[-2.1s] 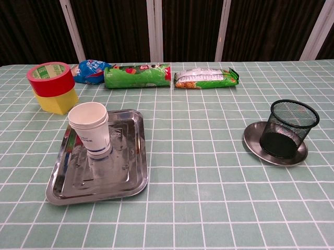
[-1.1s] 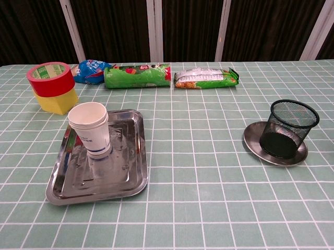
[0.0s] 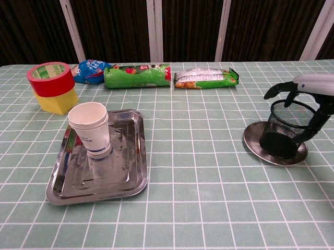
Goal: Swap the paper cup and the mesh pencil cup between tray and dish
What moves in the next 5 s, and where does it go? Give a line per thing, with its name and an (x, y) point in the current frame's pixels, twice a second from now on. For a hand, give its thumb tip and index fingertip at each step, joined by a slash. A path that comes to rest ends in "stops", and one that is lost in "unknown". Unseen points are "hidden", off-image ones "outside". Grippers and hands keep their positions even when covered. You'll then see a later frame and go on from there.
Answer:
black mesh pencil cup: (287, 130) (274, 113) (230, 106) (211, 112) stops
white paper cup: (92, 129) (92, 129) (92, 129) (92, 129) (92, 129) (92, 129) (92, 129) (91, 131) (93, 124) (137, 115) (180, 138)
left robot hand: outside outside outside outside outside (30, 121)/(62, 71) (77, 141)/(106, 95) (98, 141)/(117, 113) (104, 130)/(114, 114) (151, 119)/(160, 104) (196, 144)/(206, 121)
right robot hand: (294, 140)/(265, 98) (279, 122)/(259, 89) (231, 112)/(214, 86) (215, 116)/(190, 72) (313, 102)/(282, 40) outside outside outside outside outside outside

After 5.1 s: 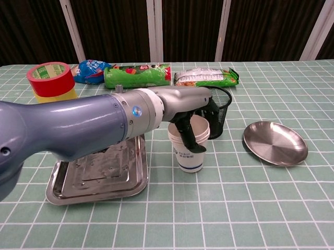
black mesh pencil cup: (210, 113) (213, 109) (213, 109) (213, 109) (213, 109) (207, 97) (177, 75) (126, 92) (94, 123) (96, 133) (96, 133)
left robot hand: (205, 150)/(216, 125) (203, 153)/(226, 112) (208, 115)/(227, 74) (213, 102)/(229, 63) (216, 118)/(233, 86) (215, 111)/(226, 86) (186, 88)/(197, 62) (134, 105)/(148, 79) (97, 128)/(118, 94) (93, 123)/(124, 69) outside

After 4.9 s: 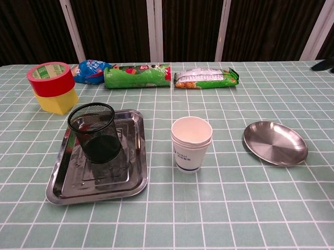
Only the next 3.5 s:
white paper cup: (191, 144) (191, 144) (191, 144) (194, 152) (222, 129) (271, 101) (293, 114) (294, 127)
right robot hand: (333, 128)/(312, 69) (239, 177)/(189, 107) (202, 172)/(162, 108) (197, 168)/(168, 127) (221, 139)/(201, 108) (270, 108)/(251, 80) (294, 120)/(274, 91) (301, 130)/(271, 90)

